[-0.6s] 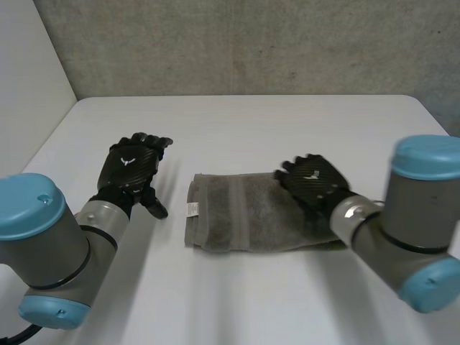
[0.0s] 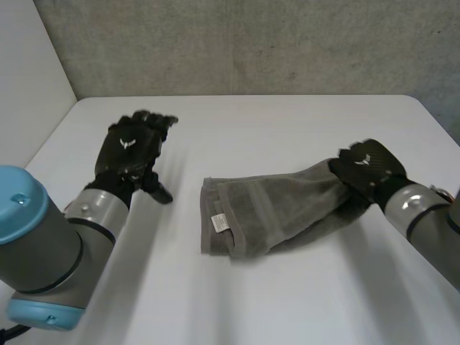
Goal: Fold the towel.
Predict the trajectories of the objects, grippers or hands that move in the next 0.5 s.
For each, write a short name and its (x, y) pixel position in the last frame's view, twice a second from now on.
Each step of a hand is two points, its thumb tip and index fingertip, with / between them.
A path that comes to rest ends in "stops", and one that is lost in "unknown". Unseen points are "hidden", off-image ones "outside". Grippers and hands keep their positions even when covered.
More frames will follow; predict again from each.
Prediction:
gray towel: (280, 210) (246, 215)
left hand: (170, 201)/(176, 119) (179, 180)/(185, 93)
right hand: (345, 203)/(331, 166) (268, 209)/(239, 162)

